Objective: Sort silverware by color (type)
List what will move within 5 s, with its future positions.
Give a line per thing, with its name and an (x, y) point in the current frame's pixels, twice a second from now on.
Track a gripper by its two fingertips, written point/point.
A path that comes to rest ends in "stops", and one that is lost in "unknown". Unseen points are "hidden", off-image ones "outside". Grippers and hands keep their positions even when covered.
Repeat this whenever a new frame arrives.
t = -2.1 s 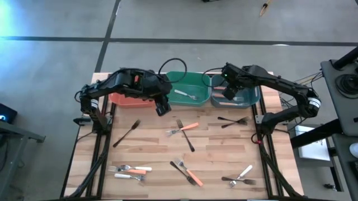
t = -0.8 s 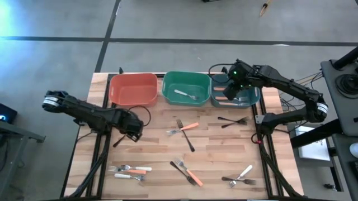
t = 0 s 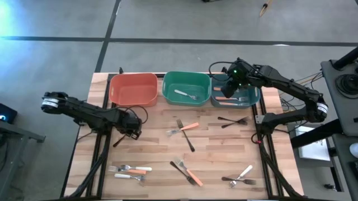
black fork: (127, 133) (135, 136) (142, 98) (131, 87) (133, 87) (137, 90) stops
robot's left gripper: (128, 132)/(130, 133) (140, 132)/(140, 132) (148, 93)/(148, 93) (134, 81)/(134, 81) (133, 87)/(134, 88) (146, 95)/(147, 95) (143, 143)/(143, 144) (140, 161)/(141, 162) (139, 164)/(138, 168) (140, 165)/(140, 170) (143, 167)/(143, 171)
robot's right gripper: (227, 85)/(231, 83) (227, 85)/(230, 82) (226, 84)/(229, 81) (226, 84)/(229, 81) (226, 84)/(229, 82) (229, 87)/(232, 84) (229, 89)/(232, 87) (230, 94)/(233, 91) (228, 95)/(231, 92) stops

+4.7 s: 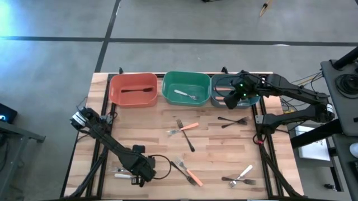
robot's left gripper: (141, 165)/(141, 170) (144, 168)/(144, 172) (148, 170)/(147, 174) (148, 171)/(148, 174) (146, 167)/(146, 168) (159, 153)/(159, 153) (161, 154)/(161, 155) (162, 152)/(161, 156) (160, 155)/(159, 158) (165, 148)/(165, 149) (187, 94)/(187, 94)
robot's right gripper: (227, 96)/(230, 94) (227, 97)/(230, 94) (227, 97)/(230, 94) (227, 97)/(230, 94) (227, 97)/(230, 94) (228, 97)/(230, 94) (229, 96)/(231, 93) (229, 96)/(231, 93) (229, 96)/(231, 93) (230, 96)/(232, 92) (232, 86)/(235, 83)

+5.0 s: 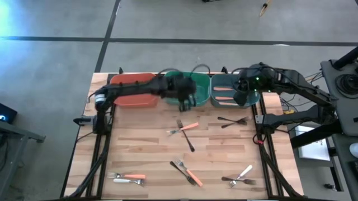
robot's left gripper: (187, 94)/(187, 94) (196, 85)/(197, 86) (193, 84)/(194, 88) (184, 118)/(184, 121) (173, 152)/(173, 156) (153, 173)/(153, 177) (142, 178)/(144, 182) (135, 176)/(136, 179) (137, 176)/(137, 179) (136, 174)/(136, 177) (136, 174)/(137, 175)
robot's right gripper: (232, 86)/(235, 83) (235, 81)/(238, 77) (235, 81)/(238, 77) (235, 81)/(237, 77) (236, 85)/(239, 81) (249, 89)/(252, 86) (256, 88)/(259, 86) (254, 90)/(258, 87) stops

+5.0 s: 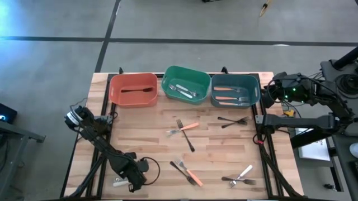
orange-handled fork: (128, 174) hidden (168, 124) (178, 115) (189, 107) (198, 100) (199, 99) (199, 99) (199, 99) hidden hidden
robot's left gripper: (136, 174)/(137, 175) (148, 153)/(148, 155) (173, 118)/(174, 119) (191, 105)/(193, 106) (198, 95)/(199, 96) (199, 91)/(201, 92) (200, 91)/(202, 92) (201, 91)/(202, 92) (200, 91)/(202, 92) (199, 89)/(204, 92) (197, 88)/(206, 93)
robot's right gripper: (254, 90)/(257, 88) (253, 90)/(256, 88) (235, 89)/(237, 87) (220, 92)/(221, 90) (213, 96)/(214, 93) (212, 93)/(212, 90) (205, 93)/(206, 88) (200, 92)/(201, 87) (199, 89)/(199, 88) (200, 90)/(200, 89) (216, 79)/(217, 78)

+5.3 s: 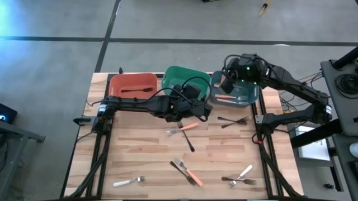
orange-handled fork: (222, 82) hidden hidden (230, 92) (230, 92) (230, 92) (230, 92) (230, 92) (230, 92) hidden hidden
white-handled fork: (129, 181) (129, 181) (129, 181) (129, 181) (129, 181) (128, 180) (128, 180) (130, 177) hidden hidden (180, 84)
robot's left gripper: (197, 89)/(205, 93) (197, 89)/(205, 94) (193, 100)/(199, 106) (164, 146)/(168, 154) (142, 181)/(145, 188) (128, 179)/(130, 185) (127, 177)/(129, 182) (130, 178)/(131, 178) (152, 154)/(153, 155) (182, 91)/(182, 91) (180, 82)/(180, 83)
robot's right gripper: (222, 72)/(223, 71) (231, 72)/(232, 71) (231, 78)/(235, 72) (228, 88)/(230, 84) (228, 94)/(230, 90) (228, 97)/(230, 94) (228, 101)/(230, 98) (228, 101)/(230, 98) (229, 93)/(231, 90) (221, 92)/(223, 88) (224, 83)/(226, 79)

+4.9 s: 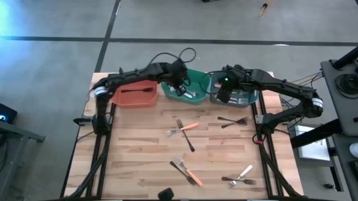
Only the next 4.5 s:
orange-handled fork: (183, 129) (183, 129) (183, 129) (183, 129) (183, 129) (183, 129) (183, 129) (183, 129) (184, 129) (191, 127)
robot's left gripper: (180, 82)/(180, 82) (181, 81)/(181, 83) (182, 95)/(182, 96) (181, 117)/(181, 119) (185, 123)/(185, 125) (185, 126)/(185, 128) (187, 125)/(187, 127) (185, 127)/(186, 129) (186, 128)/(186, 129) (193, 127)/(193, 127)
robot's right gripper: (222, 85)/(225, 81) (225, 82)/(228, 78) (227, 83)/(231, 80) (231, 86)/(235, 83) (232, 89)/(236, 86) stops

